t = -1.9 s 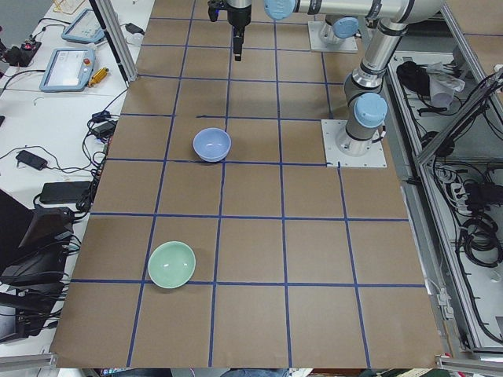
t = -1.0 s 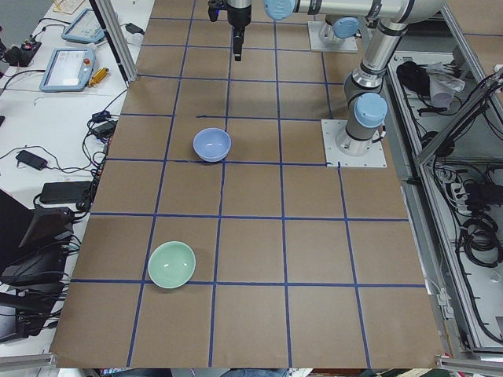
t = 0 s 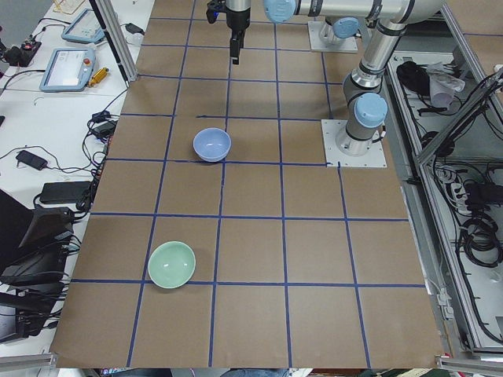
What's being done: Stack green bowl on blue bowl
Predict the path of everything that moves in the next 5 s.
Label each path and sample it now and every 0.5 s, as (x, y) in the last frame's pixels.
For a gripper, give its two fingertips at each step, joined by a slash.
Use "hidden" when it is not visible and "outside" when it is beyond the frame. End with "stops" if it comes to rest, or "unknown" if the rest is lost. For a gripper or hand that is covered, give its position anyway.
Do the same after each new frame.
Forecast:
robot's left gripper: (234, 74)/(239, 59) (228, 108)/(238, 91) (214, 147)/(230, 130) (200, 197)/(223, 183) (195, 237)/(220, 226) (190, 260)/(216, 253) (188, 268)/(214, 262) (190, 267)/(215, 263) (193, 265)/(214, 263) (197, 267)/(205, 266) (199, 266)/(201, 266)

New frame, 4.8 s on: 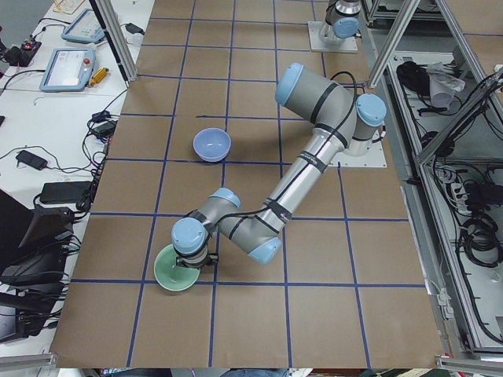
green bowl: (177, 267) (176, 267) (176, 267) (176, 267) (175, 266) (171, 256) (175, 228) (185, 181) (196, 143) (206, 136) (208, 139)
robot's left gripper: (200, 266)/(202, 266) (199, 266)/(201, 265) (199, 266)/(201, 265) (199, 266)/(201, 265) (199, 265)/(200, 265) (197, 261)/(198, 261) (193, 237)/(195, 237) (200, 183)/(202, 183) (217, 147)/(218, 147) (229, 136)/(230, 136) (229, 132)/(230, 132)

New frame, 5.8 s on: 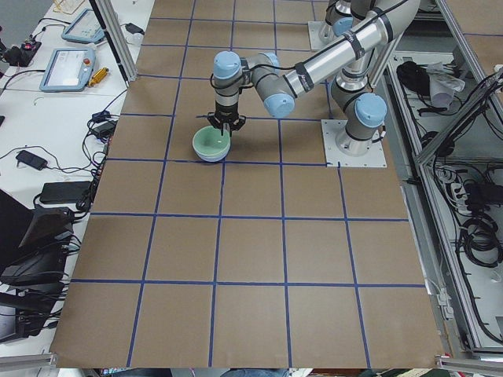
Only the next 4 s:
robot's left gripper: (224, 134)/(230, 135) (217, 123)/(238, 123) (222, 92)/(244, 86) (230, 77)/(248, 65) (238, 67)/(249, 53) (246, 62)/(252, 47) (249, 61)/(252, 46) (247, 62)/(247, 46) (243, 62)/(243, 47)

